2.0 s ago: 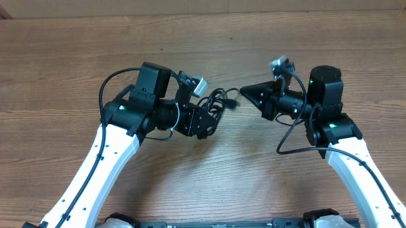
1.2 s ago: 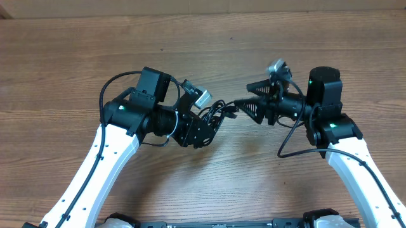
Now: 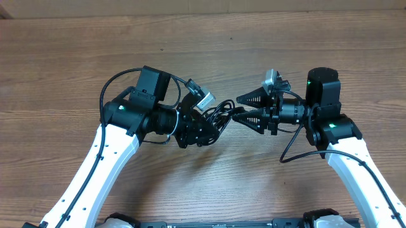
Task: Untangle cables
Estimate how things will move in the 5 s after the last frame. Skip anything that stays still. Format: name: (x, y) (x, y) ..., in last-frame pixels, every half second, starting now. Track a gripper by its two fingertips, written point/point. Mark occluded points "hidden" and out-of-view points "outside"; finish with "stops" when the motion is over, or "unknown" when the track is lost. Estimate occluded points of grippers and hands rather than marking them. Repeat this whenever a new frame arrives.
tangled black cable bundle: (216, 119) (217, 119) (217, 116) (215, 112) (212, 118) (212, 122) (212, 123) (214, 121) (210, 108) (206, 93) (202, 77)
robot's left gripper: (217, 132)/(217, 133) (218, 133)/(218, 133) (216, 131)/(217, 132) (212, 125)/(212, 125) (209, 131)/(210, 131) (209, 136)/(210, 136) (211, 136)/(211, 137) (214, 134)/(214, 134) (209, 117)/(209, 117) (215, 100)/(215, 100) (206, 80)/(206, 81)
robot's right gripper: (234, 116)/(236, 101) (235, 110)/(235, 108) (236, 105)/(236, 105) (268, 101)/(268, 101) (244, 94)/(255, 90) (235, 112)/(244, 95) (235, 116)/(238, 106) (235, 121)/(238, 109) (236, 122)/(237, 119) (237, 131)/(237, 129) (239, 140)/(239, 140)

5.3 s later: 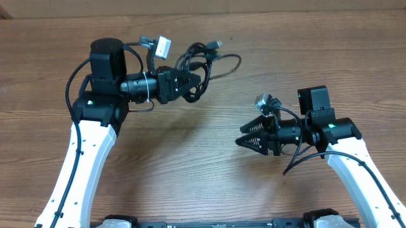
tangled black cable bundle: (199, 68) (203, 93) (211, 105) (213, 106) (197, 100) (189, 119) (188, 141) (193, 158) stops
robot's left gripper: (199, 80)/(199, 81) (200, 104)/(200, 104) (211, 114)/(211, 114) (205, 110)/(206, 110) (195, 103)/(196, 103) (196, 107)/(199, 107) (175, 113)/(189, 115) (164, 130)/(178, 134) (172, 134)/(186, 145) (179, 141)/(191, 152) (179, 138)/(188, 149)
robot's right gripper: (237, 141)/(241, 128) (236, 122)/(246, 102) (241, 105)/(243, 101) (253, 113)/(253, 113) (255, 109)/(273, 115) (245, 112)/(268, 119) (244, 109)/(266, 115) stops

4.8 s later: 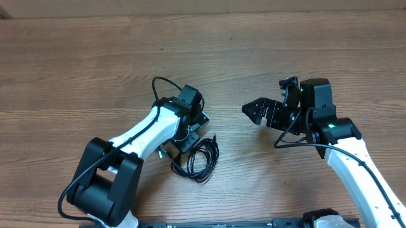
tangled black cable bundle: (193, 158) (196, 162) (196, 162) (196, 162) (196, 162) (196, 162) (196, 162) (199, 159) (208, 152) (208, 144) (205, 136)
robot's left gripper: (178, 137)/(188, 147) (184, 141)/(192, 152) (188, 139)/(192, 144) (172, 129)/(178, 133) (146, 127)/(150, 128) (158, 128)/(168, 131) (180, 124)/(199, 147) (185, 131)/(201, 156) (195, 129)/(211, 153) (172, 114)/(198, 125) (171, 114)/(197, 122)
robot's right gripper: (244, 109)/(266, 115) (245, 109)/(267, 115) (245, 109)/(267, 115) (245, 110)/(267, 116) (245, 110)/(267, 116) (247, 108)/(270, 115) (276, 95)/(295, 110) stops

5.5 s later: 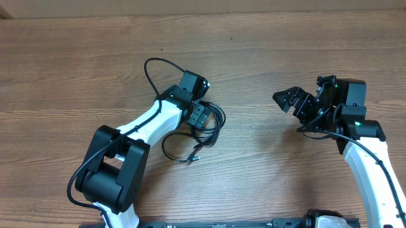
tangled black cable bundle: (203, 129) (203, 129) (203, 129) (203, 129) (203, 129) (203, 129) (203, 129) (203, 128) (212, 122) (219, 115) (221, 109)
robot's left gripper: (177, 100)/(200, 115) (168, 116)/(195, 124) (175, 126)/(203, 122) (177, 131)/(205, 123) (187, 131)/(206, 125) (187, 131)/(203, 126) (187, 129)/(198, 125) (191, 126)/(191, 126) (198, 123)/(198, 123) (204, 102)/(204, 102) (207, 94)/(207, 94)
robot's right gripper: (275, 97)/(294, 111) (275, 97)/(294, 111) (275, 97)/(294, 112) (274, 98)/(293, 113) (274, 98)/(293, 113) (273, 98)/(292, 113) (273, 99)/(292, 114) (273, 100)/(292, 115) (265, 111)/(284, 122) (258, 112)/(269, 116) (258, 110)/(269, 112)

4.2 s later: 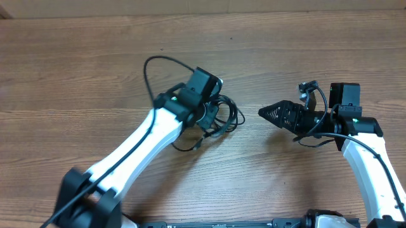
tangled black cable bundle: (218, 118) (220, 113) (222, 107) (226, 106) (229, 112) (229, 122) (220, 119) (224, 117) (242, 116) (244, 115) (234, 115)
robot's left gripper: (204, 110)/(204, 110) (206, 99)/(206, 99) (207, 91)/(207, 91) (209, 88)/(209, 88) (219, 99)/(219, 100) (223, 116)/(223, 116) (205, 103)/(205, 103) (220, 103)/(220, 104) (244, 111)/(245, 111) (243, 117)/(243, 117) (204, 107)/(204, 107)
robot's right gripper: (260, 113)/(276, 120) (258, 112)/(269, 115) (258, 110)/(268, 112) (242, 117)/(251, 114) (241, 101)/(257, 104) (258, 93)/(279, 106) (245, 103)/(264, 107) (238, 104)/(252, 98) (245, 96)/(266, 94) (263, 99)/(290, 106) (268, 99)/(296, 106)

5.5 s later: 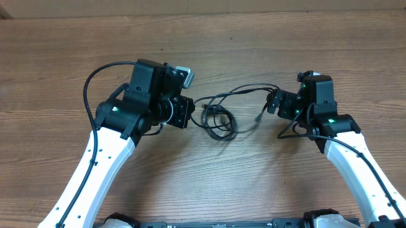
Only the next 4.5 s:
tangled black cable bundle: (225, 116) (214, 118) (204, 121) (195, 125) (193, 125) (193, 125) (193, 125) (198, 123) (206, 118) (217, 108)
robot's left gripper: (191, 107)/(191, 107) (187, 106)/(187, 106) (181, 109)/(190, 112) (173, 113)/(192, 117) (177, 123)/(195, 130) (186, 137)/(201, 148) (188, 144)/(200, 155) (198, 148)/(198, 148) (210, 133)/(210, 133) (212, 125)/(212, 126)
robot's right gripper: (271, 96)/(299, 104) (272, 96)/(300, 104) (259, 99)/(285, 106) (258, 99)/(283, 106) (258, 99)/(283, 106) (258, 99)/(283, 106) (258, 99)/(283, 106) (259, 101)/(283, 108) (259, 101)/(283, 109) (249, 101)/(271, 105)

